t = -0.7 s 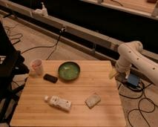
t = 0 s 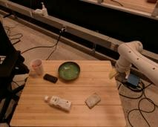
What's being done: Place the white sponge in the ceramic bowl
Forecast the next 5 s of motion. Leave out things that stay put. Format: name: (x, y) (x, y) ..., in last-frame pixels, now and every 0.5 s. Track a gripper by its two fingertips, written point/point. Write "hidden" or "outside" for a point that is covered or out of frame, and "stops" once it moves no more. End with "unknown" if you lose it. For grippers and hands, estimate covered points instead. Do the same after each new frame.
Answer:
robot's right gripper: (112, 79)/(127, 75) (112, 79)/(127, 75) (112, 79)/(127, 75) (112, 79)/(127, 75) (103, 77)/(119, 77) (91, 80)/(107, 81) (84, 87)/(99, 87) (87, 89)/(102, 88) (89, 93)/(105, 92) (88, 99)/(102, 98) (92, 98)/(98, 97)

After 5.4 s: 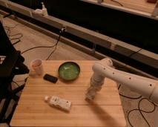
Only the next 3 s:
white sponge: (91, 93) (84, 79) (72, 69) (67, 66) (65, 66) stops
robot's right gripper: (94, 90)/(95, 90) (87, 77)/(88, 77) (73, 64)/(74, 64) (73, 64)/(73, 64) (68, 64)/(71, 64) (62, 65)/(73, 67) (61, 64)/(74, 67)

